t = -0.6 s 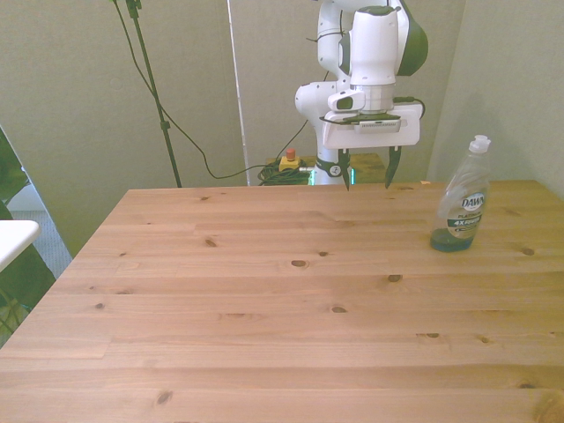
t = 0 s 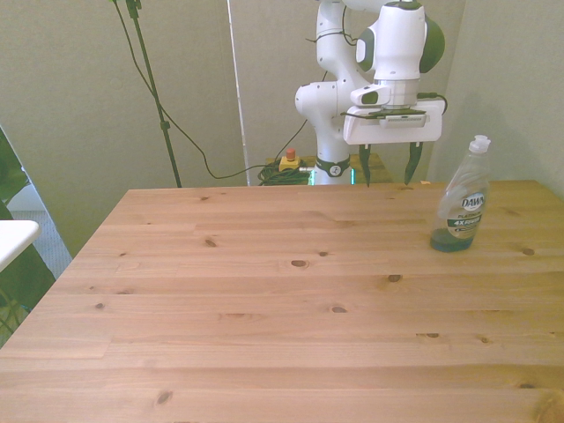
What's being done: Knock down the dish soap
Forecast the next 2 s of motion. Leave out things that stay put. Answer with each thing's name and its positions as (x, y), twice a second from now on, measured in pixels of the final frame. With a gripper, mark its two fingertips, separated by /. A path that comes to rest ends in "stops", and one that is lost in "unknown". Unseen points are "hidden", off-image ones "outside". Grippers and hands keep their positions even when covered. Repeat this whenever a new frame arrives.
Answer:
clear Dawn dish soap bottle: (462, 200) (462, 200) (471, 235) (480, 271) (489, 306)
robot gripper: (368, 186)/(406, 184) (402, 191)/(426, 189) (426, 214)/(443, 212) (450, 236)/(460, 235) (474, 258)/(477, 258)

